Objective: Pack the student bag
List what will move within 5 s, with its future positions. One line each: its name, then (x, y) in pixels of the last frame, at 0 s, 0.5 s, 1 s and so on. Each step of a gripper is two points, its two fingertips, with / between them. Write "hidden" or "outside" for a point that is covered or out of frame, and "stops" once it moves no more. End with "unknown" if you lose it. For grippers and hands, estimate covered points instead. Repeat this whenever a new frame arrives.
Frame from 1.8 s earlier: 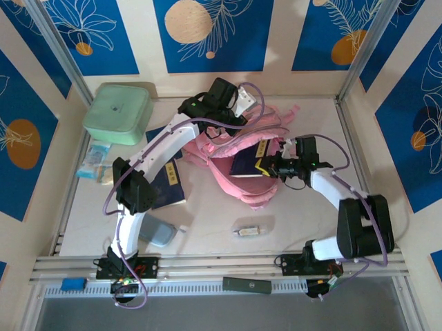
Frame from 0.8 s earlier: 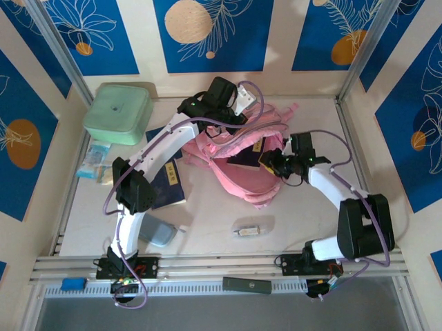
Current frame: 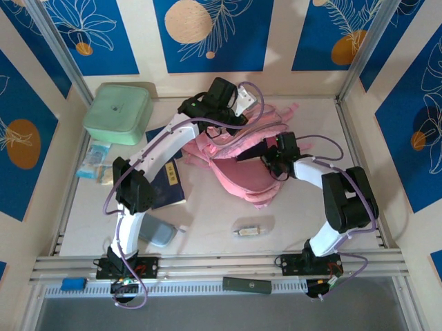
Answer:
navy book with yellow label: (164, 183) (164, 183) (164, 183) (164, 183) (164, 183) (164, 183) (171, 183) (174, 183) stops
robot's left gripper: (245, 121)/(245, 122) (246, 121)/(246, 122) (242, 140)/(247, 143) (188, 154)/(200, 153) (145, 186)/(158, 178) (149, 194)/(162, 187) (156, 195)/(168, 186) (159, 196)/(171, 188) stops
robot's right gripper: (265, 160)/(265, 160) (271, 154)/(271, 154) (285, 155)/(289, 157) (234, 170)/(244, 172) (199, 190)/(210, 190) (201, 184)/(211, 185) (198, 180)/(208, 181) (187, 184)/(200, 183) (184, 185)/(198, 184) (182, 187)/(195, 185) (181, 183)/(191, 181)

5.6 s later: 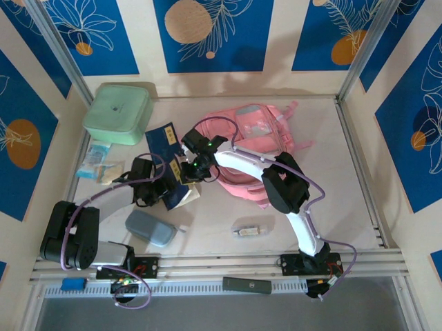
navy book with yellow label: (175, 182) (180, 161) (199, 144) (208, 134) (208, 128) (216, 124) (220, 127) (228, 130) (255, 140) (290, 152) (300, 156)
robot's left gripper: (161, 197)/(172, 189) (154, 177)/(168, 168) (165, 154)/(175, 145) (194, 142)/(199, 134) (200, 134)/(201, 132) (206, 129)/(207, 128) (215, 130)/(215, 129) (214, 135)/(216, 134) (216, 150)/(226, 149) (240, 170)/(251, 178) (262, 174)/(270, 183)
robot's right gripper: (185, 183)/(187, 183) (185, 170)/(185, 170) (216, 147)/(216, 147) (223, 138)/(223, 138) (225, 140)/(225, 140) (228, 137)/(238, 147) (228, 136)/(231, 143) (232, 142)/(232, 143) (266, 147)/(267, 148) (294, 163)/(295, 164) (310, 166)/(310, 167)

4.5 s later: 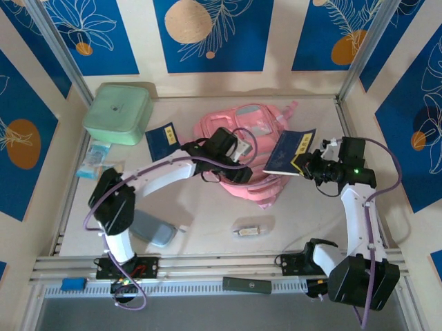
navy book with yellow label: (290, 152) (300, 156) (311, 159) (306, 159) (271, 161) (255, 154) (251, 149) (250, 147) (249, 146) hidden hidden
robot's left gripper: (238, 170)/(249, 177) (260, 174)/(269, 184) (267, 178)/(268, 178) (262, 162)/(262, 162) (252, 134)/(253, 134) (253, 130)/(254, 131) (252, 129)/(253, 129) (253, 130)/(253, 130) (251, 131)/(252, 131) (243, 132)/(254, 138) (169, 152)/(183, 149)
robot's right gripper: (293, 162)/(294, 163) (309, 165)/(310, 167) (310, 167)/(311, 169) (309, 168)/(310, 170) (276, 174)/(277, 176) (259, 160)/(260, 161) (268, 156)/(272, 162) (262, 176)/(262, 176) (264, 159)/(264, 159) (280, 162)/(285, 165) (232, 163)/(240, 164)

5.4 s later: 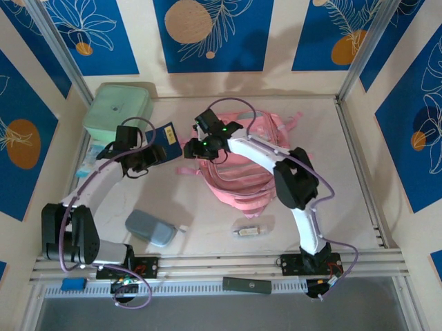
blue book with yellow label: (164, 143) (164, 143) (163, 143) (162, 144) (161, 148) (166, 170) (166, 170) (165, 169) (165, 169) (165, 169) (164, 166)
robot's left gripper: (148, 162)/(161, 155) (150, 163)/(161, 156) (150, 165)/(159, 159) (151, 164)/(157, 158) (154, 175)/(160, 170) (146, 180)/(153, 174) (150, 182)/(157, 176) stops
robot's right gripper: (189, 156)/(199, 156) (177, 153)/(189, 153) (174, 154)/(186, 154) (170, 157)/(182, 156) (176, 163)/(179, 163) (179, 183)/(186, 182) (178, 171)/(190, 171) (173, 177)/(185, 176) (171, 173)/(179, 172) (174, 174)/(179, 173) (175, 173)/(176, 173)

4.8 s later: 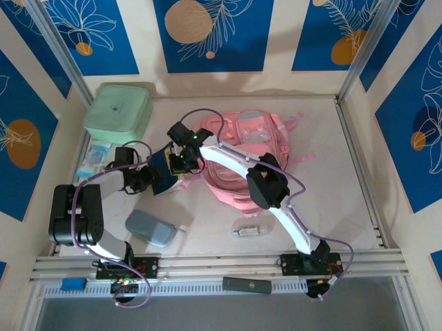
blue book with yellow label: (165, 169) (162, 159) (176, 133) (186, 136) (186, 133) (186, 130) (192, 129) (198, 127) (222, 128) (265, 131) (296, 142)
robot's left gripper: (152, 183)/(158, 177) (138, 166)/(149, 156) (148, 147)/(154, 136) (169, 140)/(173, 132) (172, 134)/(173, 130) (173, 129)/(173, 129) (185, 121)/(186, 120) (185, 127)/(185, 126) (189, 130)/(192, 127) (211, 160)/(220, 162) (241, 174)/(250, 184)
robot's right gripper: (176, 174)/(177, 173) (172, 161)/(172, 161) (193, 141)/(194, 141) (198, 141)/(199, 141) (199, 137)/(200, 137) (201, 138)/(207, 141) (201, 135)/(212, 146) (208, 135)/(212, 140) (219, 143)/(220, 144) (273, 147)/(274, 147) (296, 155)/(297, 156)

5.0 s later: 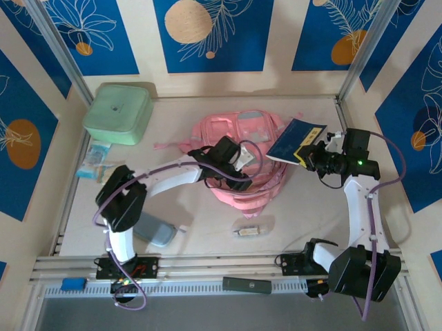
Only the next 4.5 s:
pink backpack: (243, 159) (242, 157) (238, 155) (228, 153) (225, 154) (224, 157) (224, 157) (225, 158) stops
blue book with yellow label: (296, 142) (297, 144) (289, 152) (266, 168) (242, 158) (235, 150) (235, 149) (235, 148) (235, 147) hidden
robot's left gripper: (240, 175)/(249, 184) (244, 171)/(247, 176) (237, 154)/(237, 154) (223, 130)/(223, 130) (226, 130)/(227, 131) (225, 132)/(226, 132) (225, 132)/(226, 133) (226, 135)/(227, 135) (229, 152)/(233, 153) (196, 162)/(208, 160)
robot's right gripper: (296, 154)/(297, 155) (297, 156)/(297, 157) (296, 158)/(297, 159) (280, 176)/(281, 177) (246, 164)/(246, 165) (252, 156)/(258, 162) (246, 178)/(247, 178) (252, 160)/(252, 160) (266, 170)/(270, 172) (248, 184)/(255, 186)

